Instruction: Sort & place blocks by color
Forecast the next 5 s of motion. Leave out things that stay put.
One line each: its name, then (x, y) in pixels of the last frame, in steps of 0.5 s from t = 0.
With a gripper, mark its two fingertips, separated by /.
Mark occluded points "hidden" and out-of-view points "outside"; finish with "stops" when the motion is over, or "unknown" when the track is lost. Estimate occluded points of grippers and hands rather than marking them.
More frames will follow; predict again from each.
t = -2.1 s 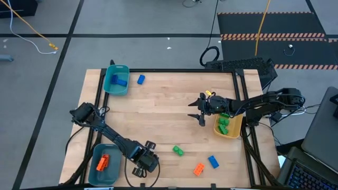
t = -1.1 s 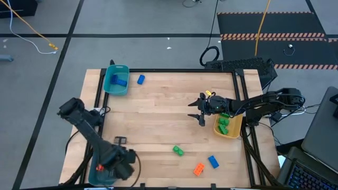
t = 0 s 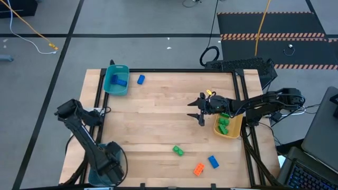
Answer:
blue block: (213, 161) (213, 161) (213, 161) (213, 161) (213, 161) (213, 161) (213, 161) (213, 161) hidden hidden (200, 147)
robot's left gripper: (99, 155)/(106, 162) (114, 144)/(121, 151) (146, 126)/(150, 133) (171, 122)/(172, 129) (182, 118)/(183, 126) (184, 115)/(184, 122) (184, 112)/(184, 119) (184, 107)/(185, 115) (184, 113)/(184, 120) (184, 117)/(183, 125) (184, 117)/(183, 124)
robot's right gripper: (186, 114)/(187, 105) (186, 113)/(187, 104) (188, 112)/(188, 103) (195, 118)/(195, 109) (200, 123)/(200, 114) (209, 136)/(210, 126) (219, 155)/(223, 148) (216, 163)/(223, 157) (213, 164)/(218, 159) (212, 164)/(217, 159) (210, 159)/(212, 155)

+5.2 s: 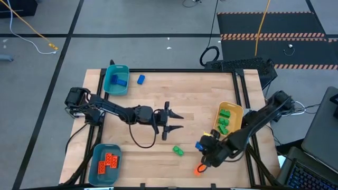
blue block: (200, 147) (193, 134) (186, 122) (182, 120) (181, 119) (181, 118) hidden hidden hidden hidden (121, 87)
robot's left gripper: (184, 118)/(184, 126) (184, 117)/(184, 124) (183, 116)/(185, 127) (182, 113)/(184, 126) (182, 113)/(183, 120) (182, 111)/(183, 117) (179, 101)/(181, 107) (154, 76)/(158, 80) (128, 73)/(133, 75) (118, 74)/(123, 75) (115, 74)/(125, 76)
robot's right gripper: (200, 149)/(202, 145) (193, 129)/(194, 124) (185, 123)/(185, 117) (180, 121)/(180, 116) (179, 120)/(180, 114) (179, 118)/(180, 112) (180, 109)/(182, 101) (181, 106)/(184, 97) (183, 106)/(186, 97) (190, 102)/(194, 93) (193, 101)/(197, 92)

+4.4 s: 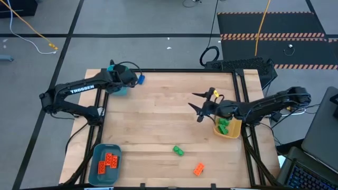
robot's left gripper: (118, 74)/(124, 75) (116, 75)/(124, 76) (131, 70)/(140, 73) (137, 78)/(143, 80) (138, 79)/(144, 82) (137, 79)/(144, 82) (137, 80)/(143, 83) (138, 81)/(144, 84) (137, 80)/(143, 83) (139, 80)/(145, 82) (138, 78)/(144, 80)
robot's right gripper: (189, 103)/(192, 94) (193, 101)/(197, 92) stops

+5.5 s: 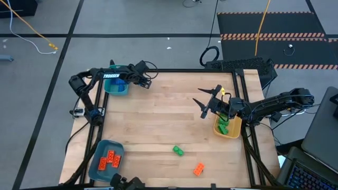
robot's left gripper: (138, 79)/(144, 82) (139, 81)/(145, 84) (140, 83)/(146, 86) (140, 83)/(146, 85) (142, 80)/(148, 83) (142, 80)/(148, 83) (144, 80)/(148, 82) (123, 73)/(128, 74) (115, 81)/(123, 84) (131, 107)/(136, 111) (130, 135)/(133, 139)

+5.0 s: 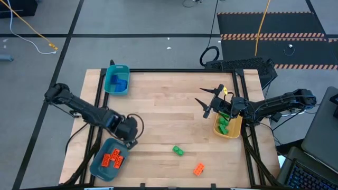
dark teal bin: (109, 159) (110, 159) (110, 158) (109, 161) (106, 164) (105, 167) stops
robot's left gripper: (130, 135)/(133, 139) (119, 140)/(120, 143) (120, 140)/(122, 142) (125, 135)/(126, 138) (108, 140)/(109, 142) (103, 141)/(105, 143) (130, 127)/(132, 129) (158, 110)/(159, 113) (161, 104)/(165, 111) (172, 104)/(176, 115) (175, 110)/(177, 121)
robot's right gripper: (195, 98)/(200, 89) (195, 99)/(200, 90) (195, 99)/(200, 90) (195, 99)/(200, 90) (195, 99)/(200, 90) (195, 99)/(200, 90) (195, 101)/(199, 92) (190, 113)/(192, 103) (184, 129)/(186, 119) (181, 143)/(184, 134) (177, 153)/(180, 144)

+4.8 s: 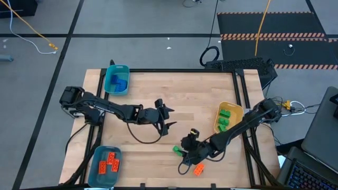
green block: (178, 151) (178, 151) (179, 149) (190, 139) hidden hidden hidden (230, 128) stops
robot's left gripper: (175, 110)/(177, 121) (174, 109)/(177, 120) (174, 110)/(176, 121) (173, 111)/(175, 121) (173, 111)/(175, 121) (172, 113)/(174, 124) (172, 114)/(174, 124) (173, 113)/(175, 124) (174, 116)/(176, 127) stops
robot's right gripper: (178, 149)/(181, 141) (177, 154)/(179, 146) (180, 152)/(183, 144) (189, 143)/(190, 139) (215, 126)/(218, 122) (231, 128)/(236, 124) (230, 129)/(239, 121) (208, 142)/(211, 131) (202, 170)/(197, 159) (203, 174)/(197, 163) (202, 172)/(196, 162)

